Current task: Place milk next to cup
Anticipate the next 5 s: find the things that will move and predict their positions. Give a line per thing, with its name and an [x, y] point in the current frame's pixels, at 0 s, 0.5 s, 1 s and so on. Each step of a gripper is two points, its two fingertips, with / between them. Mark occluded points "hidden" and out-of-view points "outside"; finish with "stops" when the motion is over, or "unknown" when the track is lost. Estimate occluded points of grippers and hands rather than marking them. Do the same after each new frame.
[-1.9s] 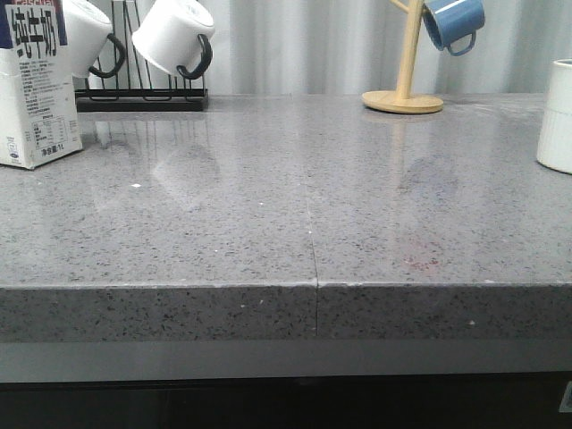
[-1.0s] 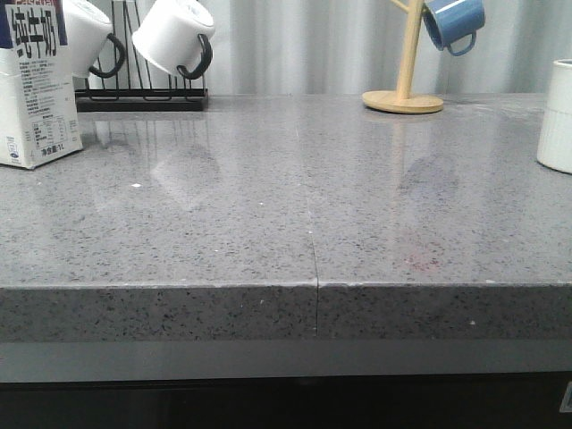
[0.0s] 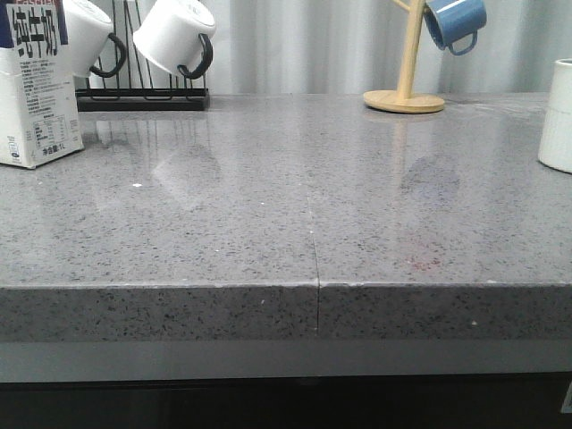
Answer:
white HOME mug: [570, 118] [570, 118] [570, 115] [570, 108] [538, 100] [369, 85] [326, 96] [316, 113] [308, 124] stops
robot's right gripper: outside outside outside outside outside [415, 88]/[419, 88] [350, 135]/[363, 134] [413, 121]/[420, 120] outside outside outside

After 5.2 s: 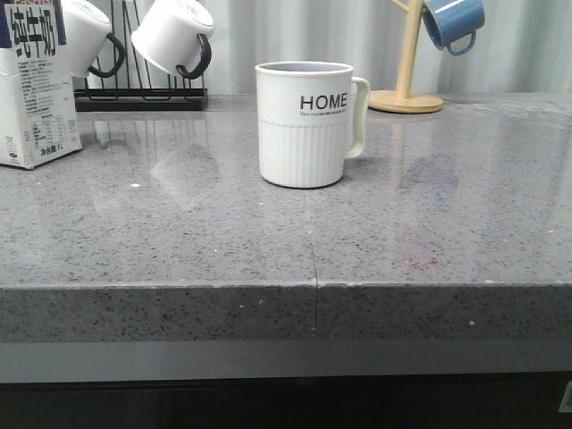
blue and white milk carton: [23, 72] [23, 72] [23, 72] [56, 59] [110, 37] [188, 66] [210, 77] [215, 80] stops
robot's left gripper: outside outside outside/[44, 79] [36, 89]/[88, 91] [116, 34]/[155, 35] [243, 80]/[280, 80] [235, 91]/[298, 91] [177, 51]/[206, 49] outside outside outside

